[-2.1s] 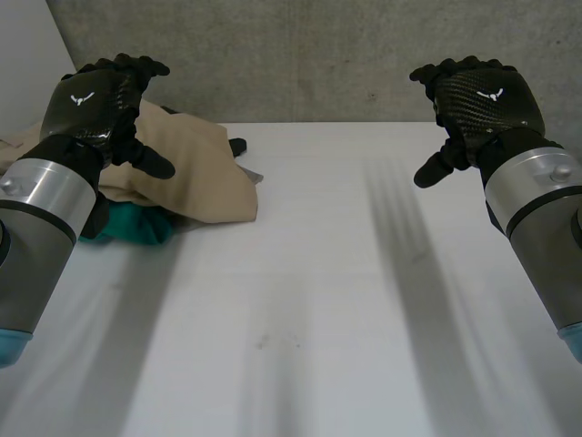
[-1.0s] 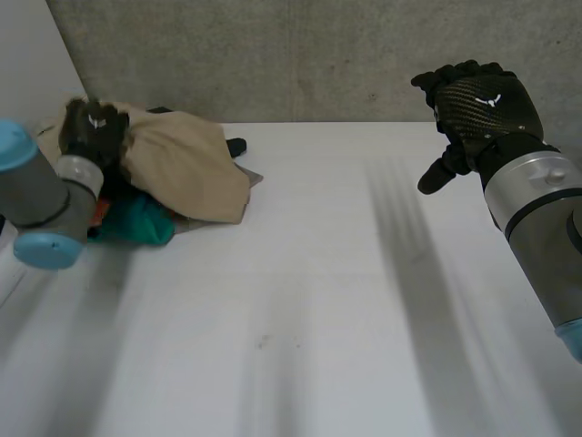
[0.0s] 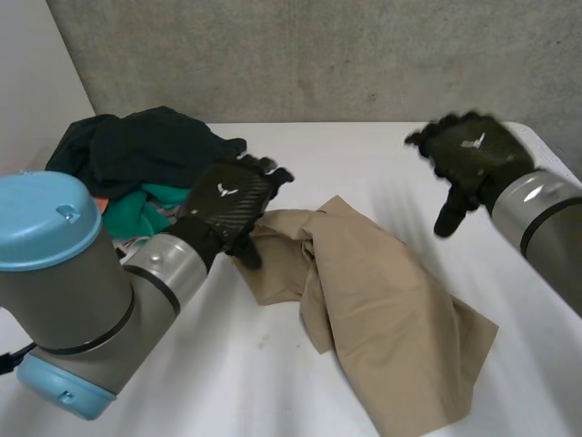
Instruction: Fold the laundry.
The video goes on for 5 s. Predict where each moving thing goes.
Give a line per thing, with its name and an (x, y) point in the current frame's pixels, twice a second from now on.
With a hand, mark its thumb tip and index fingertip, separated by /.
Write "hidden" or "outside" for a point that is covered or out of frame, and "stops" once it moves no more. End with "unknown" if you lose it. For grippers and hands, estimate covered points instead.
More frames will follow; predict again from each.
tan shorts: (380, 308) (268, 212) (246, 209) (336, 317) (336, 316) (341, 298) (364, 218) (355, 46) (314, 193) (318, 196) (322, 200)
left robot hand: (257, 266)/(291, 178) (281, 162)/(307, 101) (313, 154)/(347, 92) (334, 280)/(389, 186) (279, 337)/(311, 264) (257, 262)/(277, 222) (221, 127)/(235, 91) outside (227, 246)/(244, 204) (227, 222)/(242, 182) (226, 198)/(240, 161)
right robot hand: (440, 233)/(406, 140) (437, 232)/(410, 143) (443, 230)/(420, 143) (455, 245)/(429, 162) (438, 314)/(405, 252) (436, 270)/(412, 229) (471, 135)/(442, 91) outside (393, 229)/(366, 194) (387, 248)/(367, 213) (381, 267)/(368, 233)

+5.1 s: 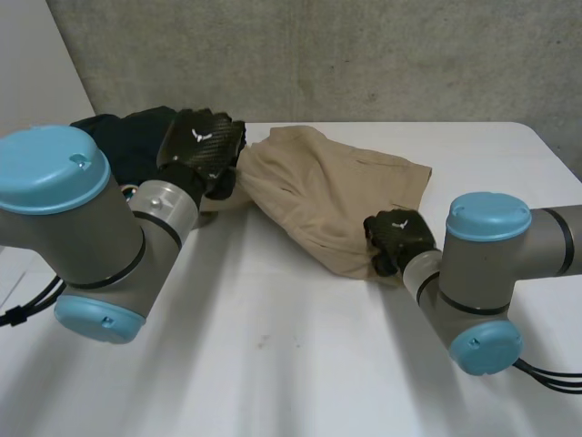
tan shorts: (323, 200) (324, 271) (328, 286) (327, 285) (324, 286) (320, 285) (320, 285) (330, 262) (339, 239) (341, 234) (375, 247)
left robot hand: (226, 193)/(240, 157) (208, 375)/(244, 324) (225, 337)/(258, 289) (224, 295)/(253, 250) (220, 266)/(245, 223) (200, 270)/(220, 235) (201, 290)/(226, 229) (225, 249)/(247, 186) (249, 208)/(269, 143) (249, 228)/(272, 152) (239, 230)/(265, 146)
right robot hand: (380, 271)/(368, 237) (437, 322)/(397, 279) (439, 334)/(397, 290) (435, 326)/(396, 284) (438, 337)/(398, 293) (436, 338)/(397, 292) (436, 334)/(397, 289) (422, 275)/(395, 223) (409, 217)/(394, 157) (429, 259)/(413, 220) (473, 228)/(455, 196)

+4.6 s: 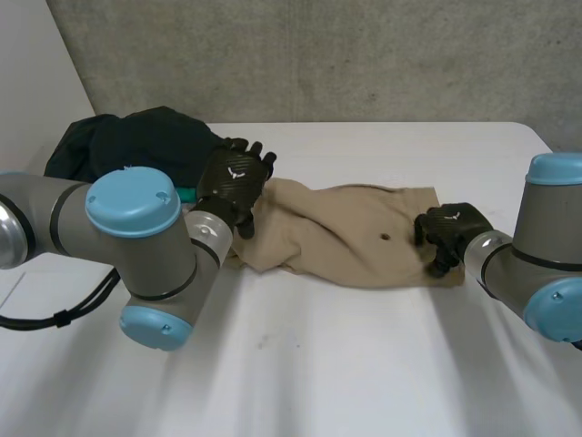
tan shorts: (341, 234) (384, 250) (367, 256) (351, 261) (340, 262) (339, 258) (402, 223) (497, 176) (507, 178) (516, 179) (516, 179)
dark navy shorts: (143, 152) (143, 152) (143, 152) (143, 152) (143, 152) (143, 152) (143, 152) (143, 152) (143, 152) (153, 162) (207, 209)
left robot hand: (247, 235)/(272, 157) (236, 229)/(264, 144) (260, 256)/(280, 177) (284, 284)/(297, 211) (311, 272)/(338, 193) (337, 236)/(396, 143) (347, 243)/(417, 146) (308, 217)/(371, 125) (204, 168)/(245, 99) (135, 141)/(160, 88) (212, 200)/(242, 141)
right robot hand: (435, 272)/(417, 239) (482, 217)/(464, 185) (448, 245)/(423, 202) (413, 273)/(382, 218) (400, 282)/(373, 214) (404, 270)/(390, 211) (450, 234)/(444, 203) (516, 200)/(508, 159) (464, 244)/(430, 188) (424, 280)/(371, 211) (432, 281)/(385, 209)

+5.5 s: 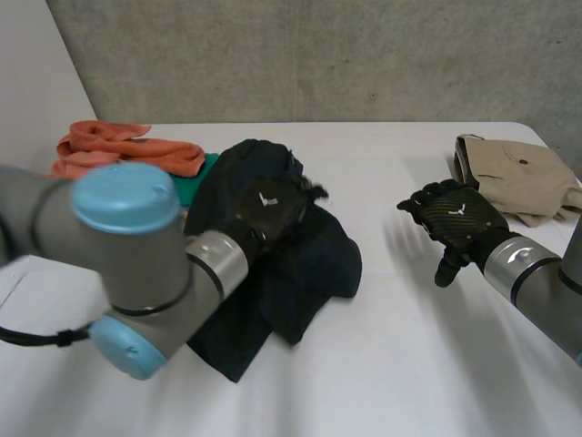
dark navy shorts: (260, 257) (260, 257) (276, 278) (286, 300) (286, 310) (292, 299) (305, 267) (318, 236) (323, 237) (323, 250) (324, 251)
left robot hand: (289, 259)/(325, 194) (225, 291)/(249, 216) (193, 280)/(219, 213) (180, 269)/(199, 192) (176, 273)/(188, 211) (180, 240)/(196, 208) (175, 156)/(192, 125) (170, 72)/(188, 42) (186, 77)/(200, 15) (216, 221)/(230, 136) (234, 369)/(254, 305)
right robot hand: (441, 283)/(398, 207) (383, 282)/(348, 228) (371, 360)/(337, 309) (390, 361)/(334, 291) (374, 271)/(312, 203) (356, 201)/(316, 152) (408, 144)/(372, 100) (461, 88)/(428, 48) (451, 106)/(421, 45) (436, 204)/(404, 133) (464, 289)/(424, 240)

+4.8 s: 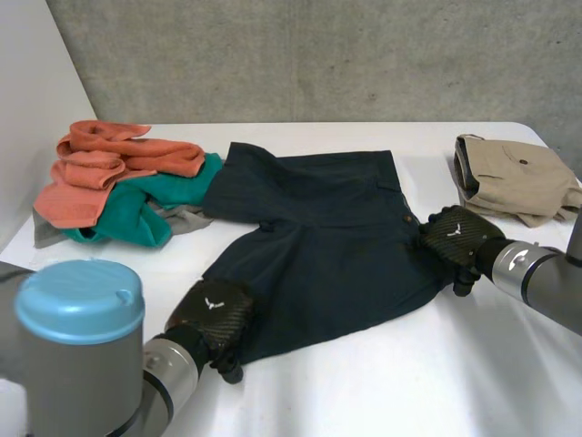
dark navy shorts: (323, 250) (325, 253) (328, 256) (329, 252) (353, 298) (354, 243) (364, 236) (379, 248) (361, 258) (344, 259) (343, 262)
left robot hand: (235, 380)/(255, 308) (232, 353)/(252, 302) (229, 372)/(252, 319) (224, 358)/(247, 309) (221, 403)/(253, 349) (241, 218)/(256, 181) (250, 199)/(264, 142) (256, 237)/(274, 148) (245, 209)/(257, 108) (259, 204)/(267, 115) (306, 256)/(324, 208)
right robot hand: (460, 292)/(420, 239) (471, 285)/(431, 243) (480, 282)/(445, 243) (482, 286)/(447, 247) (534, 340)/(484, 296) (479, 229)/(455, 196) (484, 220)/(466, 186) (511, 248)/(491, 209) (419, 245)/(381, 197) (362, 266)/(307, 196) (414, 244)/(389, 165)

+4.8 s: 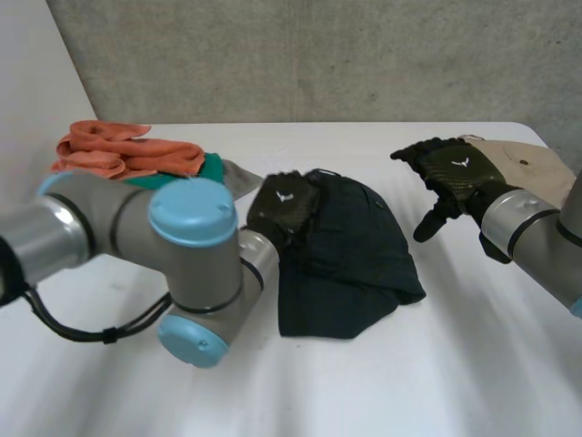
dark navy shorts: (344, 259) (341, 263) (336, 264) (335, 265) (335, 267) (334, 264) (354, 218) (465, 92) (514, 143) (522, 155) (522, 156)
left robot hand: (303, 255)/(318, 189) (304, 253)/(326, 210) (287, 236)/(316, 166) (283, 248)/(311, 172) (281, 269)/(306, 191) (331, 227)/(393, 142) (336, 230)/(392, 133) (333, 190)/(391, 83) (335, 205)/(392, 100) (342, 186)/(403, 70) (159, 156)/(181, 69)
right robot hand: (417, 239)/(392, 157) (407, 249)/(380, 173) (389, 252)/(359, 181) (392, 256)/(359, 186) (401, 259)/(365, 190) (375, 321)/(337, 249) (394, 252)/(373, 208) (506, 124)/(488, 75) (556, 176)/(540, 134) outside (434, 229)/(385, 154)

